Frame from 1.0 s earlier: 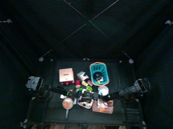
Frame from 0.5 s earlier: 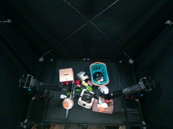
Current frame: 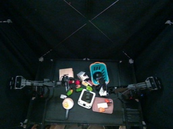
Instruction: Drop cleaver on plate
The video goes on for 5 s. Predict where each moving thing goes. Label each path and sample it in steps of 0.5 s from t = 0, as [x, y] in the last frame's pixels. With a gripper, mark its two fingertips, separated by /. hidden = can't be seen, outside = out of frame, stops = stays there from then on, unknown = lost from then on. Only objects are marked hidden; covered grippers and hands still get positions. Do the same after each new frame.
robot's left gripper: [77, 80]/[78, 86] [73, 75]/[74, 81] [72, 76]/[73, 82] [72, 75]/[74, 80] [76, 71]/[79, 76] [77, 70]/[80, 75] stops
robot's right gripper: [94, 89]/[95, 87] [95, 84]/[97, 83] [93, 84]/[95, 83] [94, 81]/[95, 80] [93, 79]/[95, 77] [93, 78]/[95, 77] [92, 78]/[94, 77] [92, 79]/[94, 77] [90, 78]/[91, 76] [87, 77]/[91, 74] [86, 78]/[90, 74]

